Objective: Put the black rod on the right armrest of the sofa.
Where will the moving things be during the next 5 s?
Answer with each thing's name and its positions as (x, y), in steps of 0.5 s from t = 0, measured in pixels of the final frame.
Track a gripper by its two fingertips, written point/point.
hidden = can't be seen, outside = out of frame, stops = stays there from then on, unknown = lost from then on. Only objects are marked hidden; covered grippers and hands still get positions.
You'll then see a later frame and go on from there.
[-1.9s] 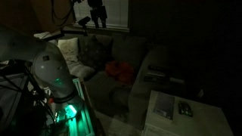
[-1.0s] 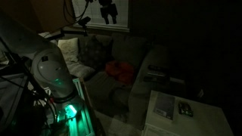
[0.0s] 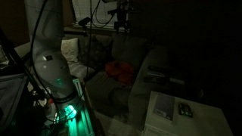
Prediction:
gripper: (126, 34)/(118, 34) (127, 33)/(119, 33) (132, 36)/(124, 35) (131, 44)/(123, 43) (128, 50)/(120, 49) (134, 49)/(126, 48) (145, 55)/(138, 53) (144, 55)/(137, 54) (138, 58)/(132, 56) (134, 62)/(128, 60) (136, 63)/(131, 61)

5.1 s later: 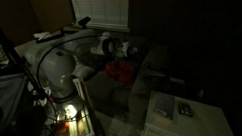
gripper: (137, 63)/(132, 61) (138, 65)/(133, 63) (138, 66)/(133, 63) (137, 69)/(133, 66) (138, 71)/(133, 68) (136, 75)/(132, 72) (136, 73)/(132, 71) (135, 74)/(133, 72) (130, 74)/(130, 74) (132, 73)/(132, 73) (133, 75)/(131, 73)

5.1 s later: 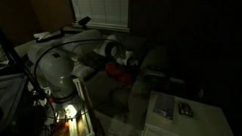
gripper: (132, 75)/(129, 73) (135, 72)/(131, 69) (137, 74)/(132, 71) (135, 77)/(131, 75) (134, 79)/(130, 77) (132, 80)/(129, 78) (130, 80)/(127, 77) (130, 80)/(128, 78) (128, 79)/(128, 79) (129, 77)/(129, 77) (131, 76)/(131, 76)

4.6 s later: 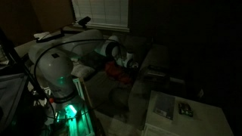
black rod: (137, 74) (137, 71) (138, 68) (139, 66) (141, 66) (143, 66) (145, 65) (150, 64) (156, 61) (162, 58) (163, 58)
gripper: (130, 77)/(130, 77) (131, 76)/(131, 76) (128, 69)/(128, 69) (127, 64)/(127, 63) (133, 65)/(133, 64) (133, 65)/(133, 65) (139, 63)/(139, 63) (142, 57)/(142, 57) (151, 52)/(151, 52) (157, 52)/(157, 52) (159, 58)/(159, 58)

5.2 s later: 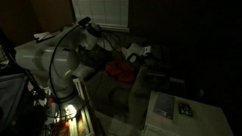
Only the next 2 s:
gripper: (159, 60)/(159, 60) (159, 59)/(156, 57) (154, 53)/(149, 50) (152, 41)/(147, 36) (153, 38)/(150, 30)

